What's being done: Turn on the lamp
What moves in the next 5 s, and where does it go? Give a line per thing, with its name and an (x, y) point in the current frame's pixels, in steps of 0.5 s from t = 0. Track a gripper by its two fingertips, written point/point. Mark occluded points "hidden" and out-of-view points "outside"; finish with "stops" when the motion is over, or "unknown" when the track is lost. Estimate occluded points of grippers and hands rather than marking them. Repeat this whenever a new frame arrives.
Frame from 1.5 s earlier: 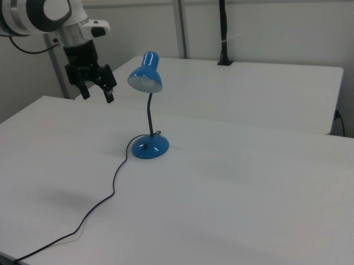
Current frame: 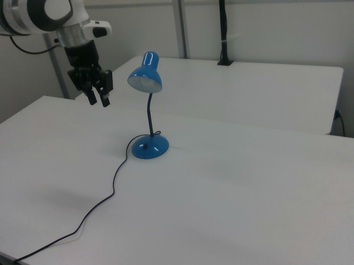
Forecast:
gripper: (108, 105)/(95, 103) (103, 105)/(103, 105) (103, 105)/(103, 105) (112, 122)/(112, 122) (128, 135)/(128, 135) (142, 141)/(142, 141) (148, 143)/(147, 143) (146, 144)/(146, 144) (147, 143)/(147, 143) (139, 146)/(139, 146) (115, 137)/(112, 137)

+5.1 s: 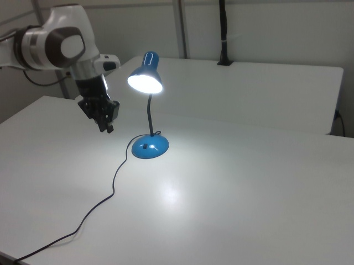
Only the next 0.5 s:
gripper: (111, 132)/(106, 131) (109, 115)/(90, 113)

